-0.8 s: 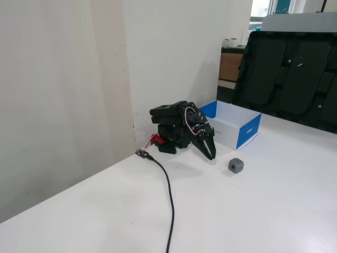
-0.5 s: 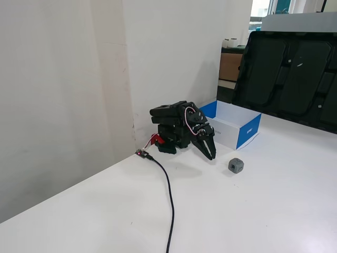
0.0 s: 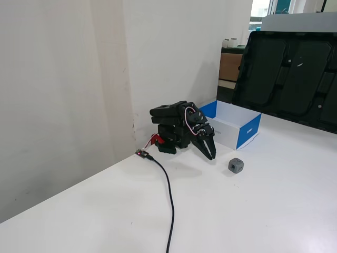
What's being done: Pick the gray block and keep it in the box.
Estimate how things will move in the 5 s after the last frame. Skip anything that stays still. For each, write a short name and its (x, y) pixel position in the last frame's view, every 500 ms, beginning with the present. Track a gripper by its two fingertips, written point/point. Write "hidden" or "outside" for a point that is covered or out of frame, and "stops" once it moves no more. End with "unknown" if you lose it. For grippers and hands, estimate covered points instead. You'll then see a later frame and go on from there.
gray block: (236, 166) (236, 166) (236, 166) (236, 166) (236, 166) (236, 166) (236, 166) (236, 166) (234, 165) (243, 156) (246, 122)
gripper: (213, 159)/(213, 159) (213, 159)/(213, 159) (213, 159)/(213, 159) (214, 158)/(214, 158) (219, 153)/(219, 153) (224, 150)/(224, 150) (228, 155)/(242, 158) (232, 160)/(244, 165) (231, 166)/(238, 169) (237, 162)/(244, 165) (259, 121)/(268, 120)

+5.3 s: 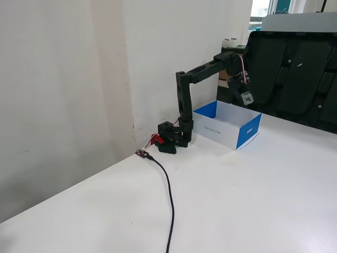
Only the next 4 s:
gray block: (247, 98) (233, 129) stops
gripper: (244, 103)/(252, 101) (225, 110)/(239, 107) (239, 109)/(239, 109) (236, 142)/(237, 142) (221, 154)/(221, 154) (215, 160)/(216, 159) stops

